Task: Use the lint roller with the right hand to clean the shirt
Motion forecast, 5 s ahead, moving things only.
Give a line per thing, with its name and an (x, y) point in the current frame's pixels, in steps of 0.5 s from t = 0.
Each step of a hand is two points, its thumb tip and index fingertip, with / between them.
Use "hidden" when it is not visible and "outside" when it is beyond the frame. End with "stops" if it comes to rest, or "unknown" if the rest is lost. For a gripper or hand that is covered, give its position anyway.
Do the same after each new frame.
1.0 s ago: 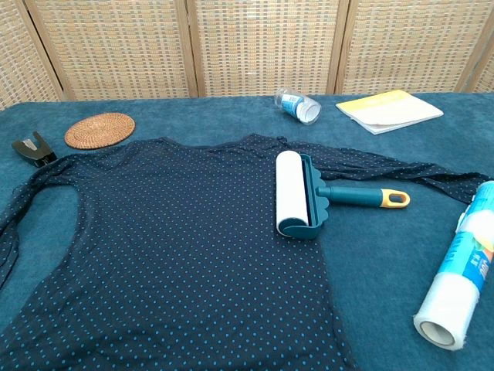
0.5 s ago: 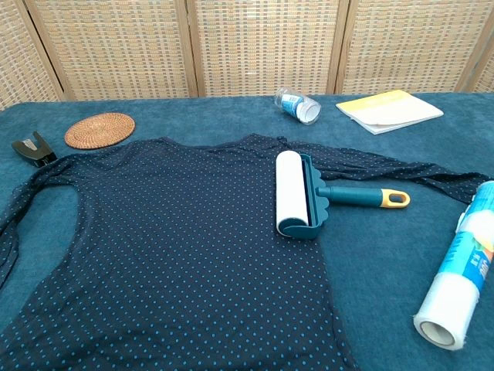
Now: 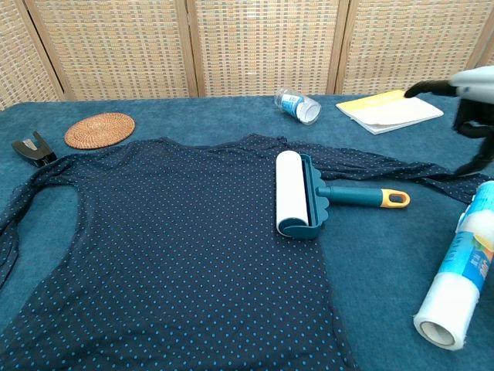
teal lint roller: (320, 196) (320, 196) (320, 196) (320, 196) (318, 192) (306, 166) (299, 152) (273, 172) (235, 209) (218, 246) (220, 261)
right robot hand: (455, 173)/(405, 95) (364, 198)/(344, 169) (364, 206)/(346, 180) (363, 212)/(350, 187) (358, 204)/(347, 183) (349, 163)/(336, 145) (339, 133)/(323, 119) (306, 147)/(289, 137) (266, 176)/(249, 165) (248, 208)/(229, 197) (245, 219)/(226, 208)

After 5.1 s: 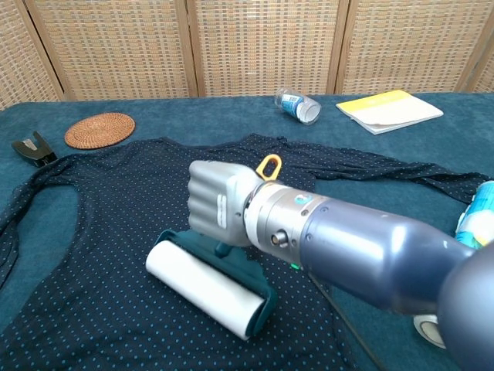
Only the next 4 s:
teal lint roller: (220, 264) (288, 180) (284, 186) (241, 232) (236, 247) (288, 195) (326, 166) (323, 179) (323, 179)
right robot hand: (244, 221)/(225, 210) (309, 145)/(292, 134) (306, 154)/(289, 142) (264, 200)/(247, 188) (260, 215)/(242, 201) (308, 165)/(293, 152) (349, 132)/(326, 117) (371, 128)/(318, 89) (446, 135)/(389, 56)

